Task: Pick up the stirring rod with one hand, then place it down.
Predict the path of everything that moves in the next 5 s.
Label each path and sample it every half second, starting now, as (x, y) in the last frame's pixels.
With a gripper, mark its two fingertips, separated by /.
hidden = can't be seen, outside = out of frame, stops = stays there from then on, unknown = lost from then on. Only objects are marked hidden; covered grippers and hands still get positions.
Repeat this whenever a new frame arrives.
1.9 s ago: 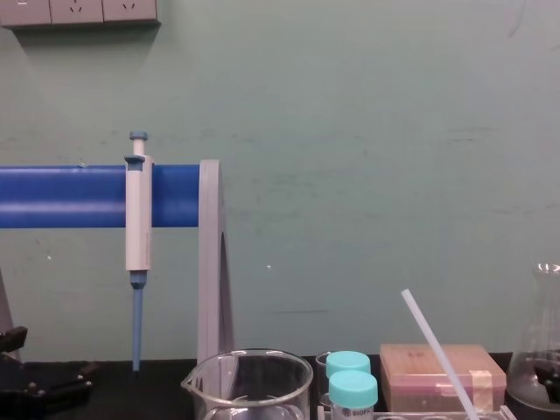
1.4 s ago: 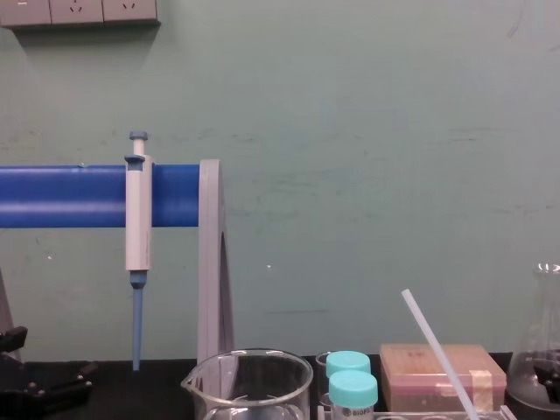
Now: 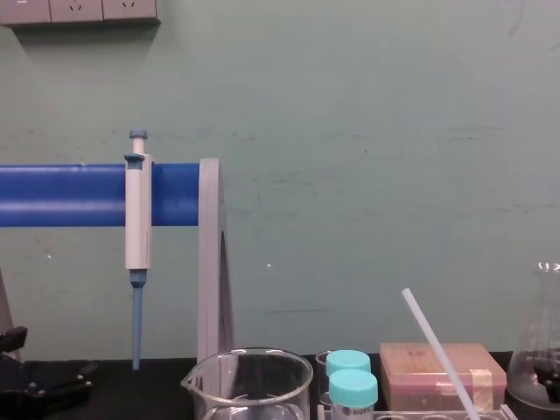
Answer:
white stirring rod: (467, 406) (467, 406) (467, 406) (467, 406) (467, 406) (468, 406) (468, 406) (478, 389) (491, 369) (502, 323) (515, 233)
right gripper: (551, 391)/(537, 373) (539, 365)/(521, 351) (474, 372)/(504, 346) (427, 371)/(471, 342) (388, 367)/(433, 337) (394, 362)/(429, 339) (401, 357)/(424, 342) (422, 335)/(440, 323) (447, 309)/(460, 299) (469, 259)/(480, 251) (489, 166)/(500, 159)

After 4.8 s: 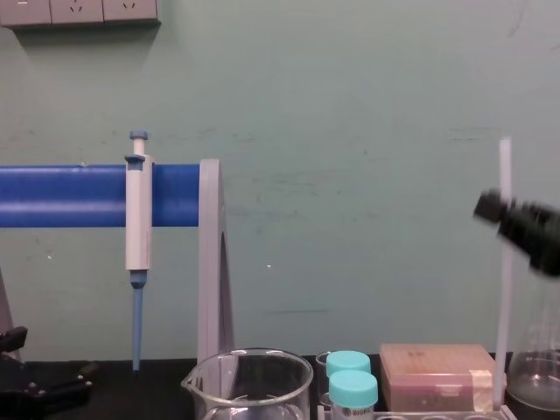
white stirring rod: (507, 274) (528, 171) (530, 172) (527, 175) (530, 178) (529, 180) (523, 182) (522, 183) (521, 204) (520, 258) (510, 300)
right gripper: (479, 207)/(490, 200) (503, 103)/(515, 96) (505, 104)/(517, 97) (502, 108)/(514, 101) (505, 110)/(518, 102) (503, 111)/(516, 104) (498, 113)/(510, 106) (496, 115)/(508, 108) (493, 136)/(505, 129) (488, 189)/(500, 181) (476, 230)/(487, 222)

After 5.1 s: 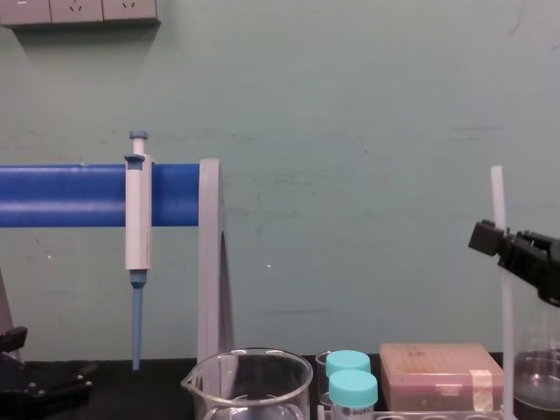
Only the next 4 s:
white stirring rod: (507, 308) (494, 347) (491, 382) (487, 394) (466, 401) stops
right gripper: (473, 237)/(484, 230) (459, 280)/(469, 273) (454, 319)/(463, 311) (454, 330)/(465, 321) (443, 331)/(466, 315) (453, 338)/(480, 316) (526, 361)/(512, 346) (528, 380)/(515, 367) (529, 377)/(515, 364)

